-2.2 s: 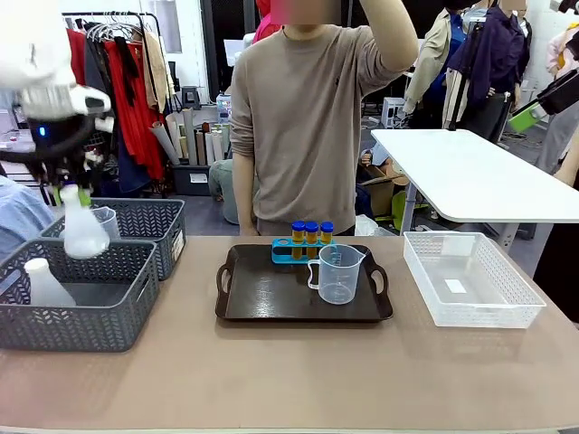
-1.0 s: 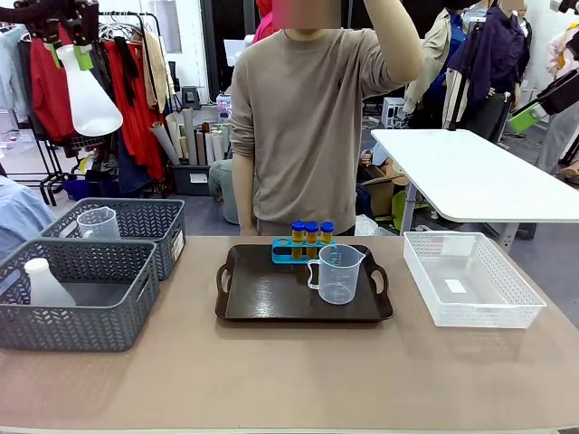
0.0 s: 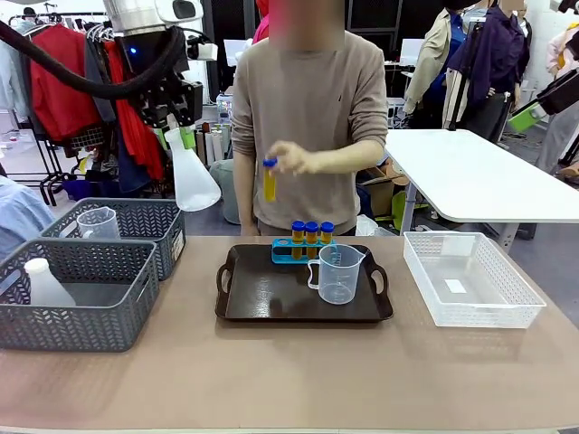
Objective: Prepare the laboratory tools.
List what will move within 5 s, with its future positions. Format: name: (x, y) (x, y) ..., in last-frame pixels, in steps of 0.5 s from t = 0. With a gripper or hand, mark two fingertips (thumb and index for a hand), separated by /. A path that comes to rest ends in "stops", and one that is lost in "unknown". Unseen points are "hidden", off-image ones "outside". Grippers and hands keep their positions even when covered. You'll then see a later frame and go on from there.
white conical flask: (192, 174) (177, 165) (126, 155) (119, 154) (144, 161) (202, 178) (258, 200) (269, 215) (271, 221) (278, 246) (277, 259)
blue-capped test tube with yellow liquid: (270, 180) (281, 227) (284, 238) stops
hand on the left: (258, 247)/(252, 259) (256, 245)/(250, 258) (247, 243)/(241, 255) (240, 245)/(234, 258) (242, 243)/(237, 256) (252, 236)/(246, 249) (255, 234)/(251, 244) outside outside outside outside
hand on the right: (276, 164)/(267, 158) (285, 211)/(271, 211) (302, 208)/(287, 204) (343, 222)/(351, 224) (348, 237)/(359, 244) (354, 240)/(360, 249) outside outside outside outside outside
robot's left gripper: (188, 146)/(171, 147) (172, 138)/(154, 139) (111, 125)/(92, 126) (113, 128)/(94, 128) (115, 129)/(96, 129) (188, 154)/(171, 152) (255, 178)/(239, 173) (270, 197)/(255, 191) (272, 204)/(258, 198) (284, 230)/(272, 224) (282, 246)/(270, 239)

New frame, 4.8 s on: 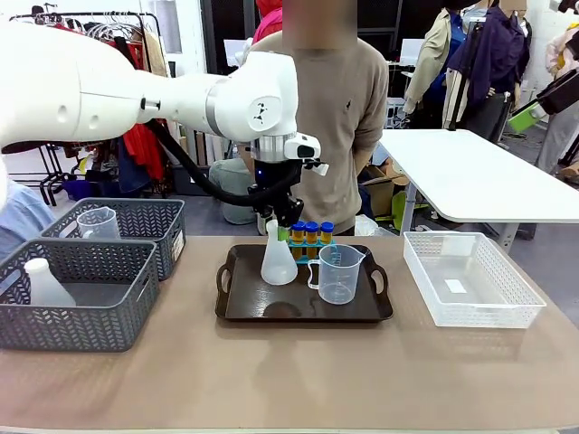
white conical flask: (278, 255) (275, 264) (272, 269) (270, 274) stops
robot's left gripper: (283, 240)/(271, 233) (281, 250)/(269, 244) (277, 256)/(264, 250) (276, 262)/(263, 255) (280, 261)/(257, 249) (280, 246)/(250, 233) (280, 241)/(250, 229) (281, 243)/(251, 231) (263, 196)/(231, 190) (254, 155)/(223, 164) (232, 114)/(206, 120)

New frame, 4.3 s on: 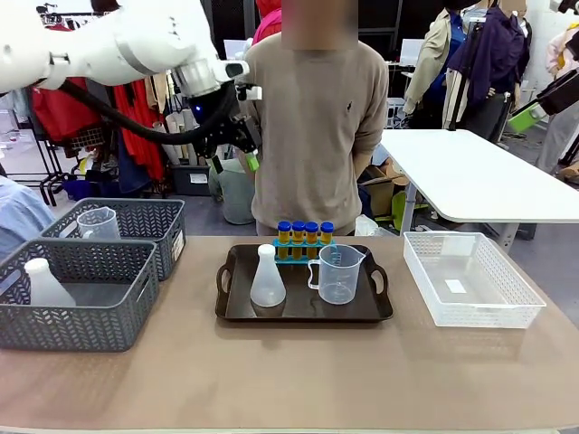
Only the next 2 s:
robot's left gripper: (254, 172)/(222, 174) (241, 128)/(213, 138) (228, 106)/(208, 111) (218, 113)/(201, 117) (220, 113)/(209, 110)

